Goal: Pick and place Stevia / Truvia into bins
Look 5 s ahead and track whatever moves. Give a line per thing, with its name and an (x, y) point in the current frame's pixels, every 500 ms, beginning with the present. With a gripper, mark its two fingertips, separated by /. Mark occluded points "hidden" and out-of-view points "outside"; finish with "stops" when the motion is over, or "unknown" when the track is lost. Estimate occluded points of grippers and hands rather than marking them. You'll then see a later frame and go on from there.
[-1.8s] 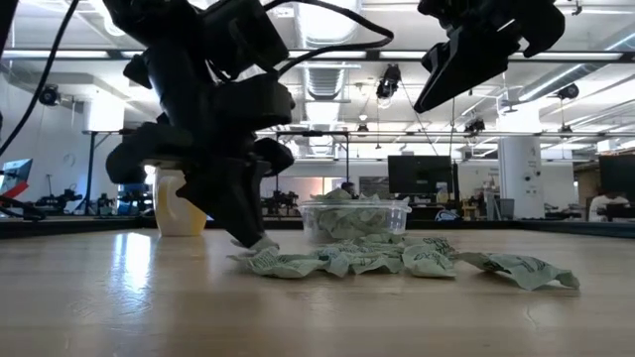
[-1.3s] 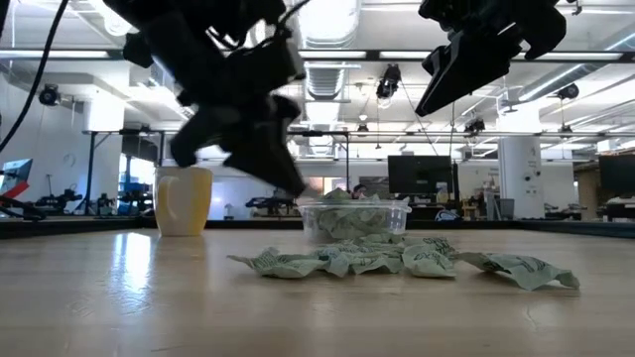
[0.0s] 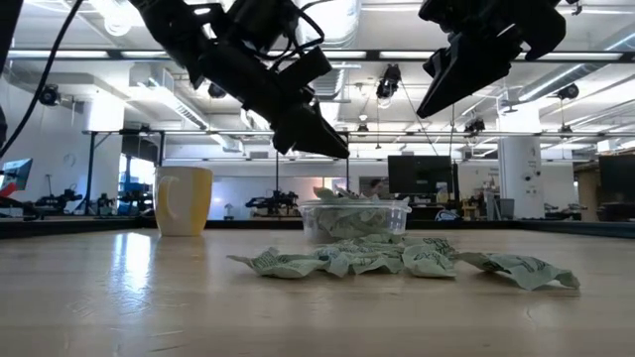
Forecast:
robot's left gripper: (344, 148)/(346, 155) (324, 135)/(325, 140) (319, 125)/(315, 129) (317, 126)/(311, 130) (313, 129)/(305, 134) (308, 135)/(300, 140) (300, 142)/(291, 148) (295, 146)/(284, 150) (277, 158)/(261, 161) stops
robot's right gripper: (426, 114)/(422, 116) (430, 122)/(426, 124) (430, 122)/(426, 124) (431, 122)/(426, 124) (445, 142)/(442, 144) (466, 145)/(460, 149) (499, 157)/(486, 161) (484, 190)/(471, 192) (469, 234)/(457, 232) (473, 216)/(460, 216) (480, 215)/(466, 217)

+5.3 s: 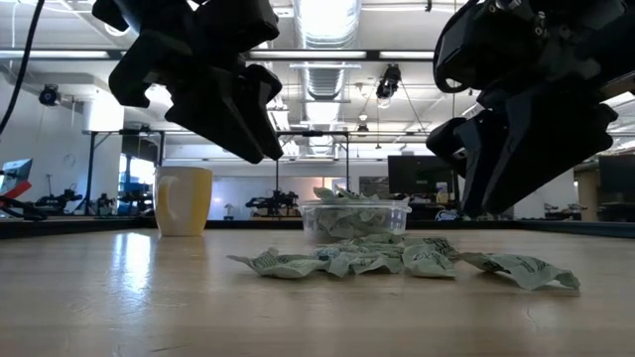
green sweetener packet: (519, 270) (519, 270) (519, 270) (522, 272) (524, 269) (462, 172) (397, 181) (370, 192) stops
robot's left gripper: (277, 157)/(260, 161) (277, 157)/(260, 161) (277, 157)/(260, 161) (276, 158)/(260, 162) (276, 158)/(260, 162) (276, 158)/(260, 162) (276, 158)/(260, 162) (276, 158)/(260, 162) (284, 150)/(269, 153) (282, 151)/(268, 155) (269, 145)/(241, 142)
robot's right gripper: (486, 212)/(471, 214) (519, 208)/(498, 213) (493, 205)/(474, 209) (533, 257)/(480, 261) (525, 267)/(493, 267) (461, 173)/(461, 173) (372, 167)/(372, 167) (371, 182)/(372, 180) (386, 139)/(386, 139) (410, 139)/(407, 139) (471, 157)/(460, 161)

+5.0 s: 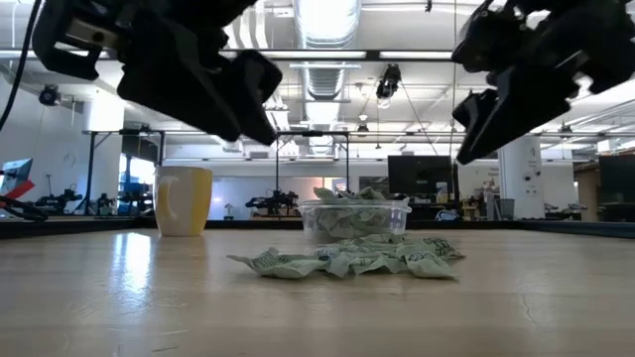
green sweetener packet: (278, 264) (278, 264) (283, 265) (286, 263) (311, 217) (336, 171) (349, 151) (345, 169) (340, 187) (337, 197) (337, 197)
green sweetener packet: (433, 248) (433, 248) (433, 248) (433, 248) (433, 248) (433, 248) (433, 248) (433, 248) (433, 248) (415, 245) (408, 246)
green sweetener packet: (372, 242) (372, 242) (372, 242) (372, 242) (372, 242) (372, 242) (372, 242) (372, 242) (372, 242) (363, 242) (354, 242)
robot's left gripper: (269, 145)/(241, 142) (283, 210)/(252, 217) (276, 260)/(242, 272) (267, 265)/(252, 271) (282, 207)/(282, 207) (323, 155)/(323, 155) (338, 149)/(338, 149) (329, 162)/(329, 165) (314, 163)/(311, 165) (286, 133)/(275, 129) (285, 127)/(274, 123)
robot's right gripper: (471, 157)/(460, 161) (504, 143)/(487, 149) (503, 142)/(487, 148) (507, 151)/(491, 156) (508, 158)/(494, 162) (504, 154)/(491, 158) (500, 156)/(488, 159) (499, 156)/(488, 159) (471, 143)/(459, 145) (411, 256)/(405, 247) (401, 249)/(395, 242)

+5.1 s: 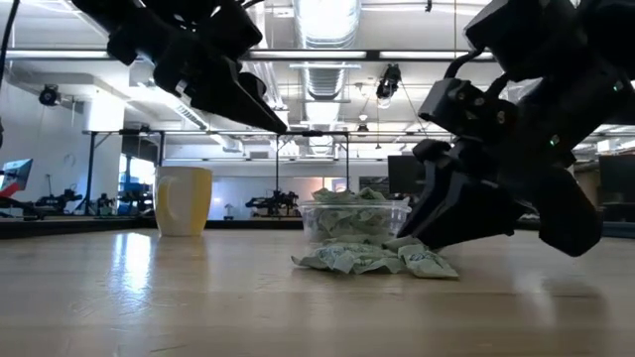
green sweetener packet: (409, 246) (432, 249) (433, 251) (430, 251) (425, 252) (426, 251) (431, 250) (433, 250) (427, 251) (422, 248) (415, 216)
robot's right gripper: (407, 251)/(401, 244) (419, 249)/(414, 246) (448, 203)/(446, 203) (450, 248)/(428, 243) (437, 248)/(427, 244) (435, 249)/(429, 247) (437, 243)/(437, 243) (441, 227)/(435, 226) (431, 247)/(417, 238) (432, 251)/(427, 248) (420, 222)/(420, 222)

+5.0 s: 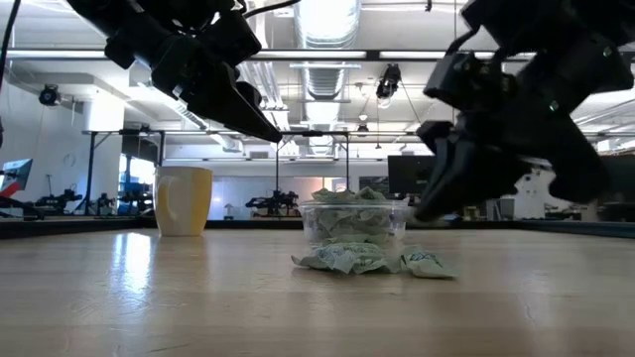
green sweetener packet: (415, 216) (385, 196) (373, 199) (371, 204) stops
green sweetener packet: (353, 242) (353, 242) (353, 242) (353, 242) (353, 242) (353, 242) (353, 242) (360, 241) (353, 227) (343, 210) (335, 204)
green sweetener packet: (342, 249) (342, 249) (342, 249) (342, 249) (342, 249) (342, 249) (342, 249) (346, 250) (341, 239) (332, 225) (322, 224)
robot's left gripper: (279, 139)/(269, 134) (278, 140)/(268, 135) (278, 140)/(268, 135) (276, 145)/(264, 140) (312, 211)/(290, 210) (329, 235)/(316, 241) (331, 233)/(319, 238) (341, 250)/(331, 256) (334, 250)/(328, 253) (316, 223)/(316, 223) (295, 224)/(293, 224)
robot's right gripper: (420, 222)/(420, 222) (386, 174)/(386, 174) (371, 208)/(371, 208) (376, 185)/(374, 185) (418, 133)/(410, 136) (437, 116)/(428, 119) (439, 120)/(430, 122) (439, 120)/(431, 122) (442, 124)/(434, 126) (445, 128)/(437, 130) (445, 129)/(439, 131)

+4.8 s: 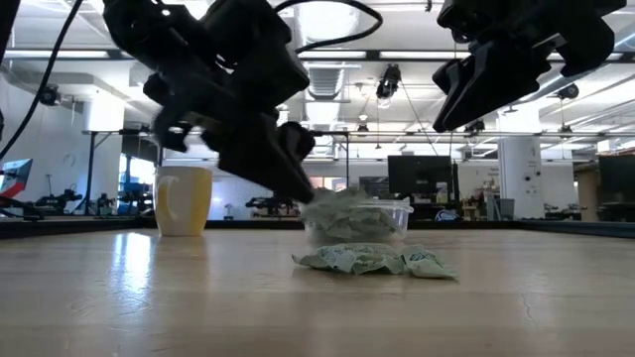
green sweetener packet: (336, 199) (334, 210) (334, 206) (348, 160) (364, 180) (361, 193) stops
green sweetener packet: (327, 217) (314, 235) (303, 250) stops
green sweetener packet: (429, 262) (429, 262) (429, 262) (429, 262) (429, 262) (429, 262) (429, 262) (428, 263) (426, 263) (417, 232) (409, 188)
robot's left gripper: (313, 203)/(312, 203) (298, 227)/(292, 227) (318, 212)/(318, 213) (341, 147)/(341, 147) (359, 172)/(359, 172) (360, 168)/(361, 172) (301, 131)/(285, 125) (264, 98)/(238, 91) (258, 96)/(233, 87) (258, 97)/(232, 88) (257, 101)/(231, 92)
robot's right gripper: (445, 128)/(438, 130) (446, 131)/(440, 133) (447, 133)/(441, 134) (445, 132)/(439, 133) (446, 132)/(440, 134) (442, 129)/(434, 132) (447, 198)/(427, 200) (416, 223)/(398, 225) (439, 264)/(407, 265) (446, 263)/(443, 263) (383, 146)/(383, 145)

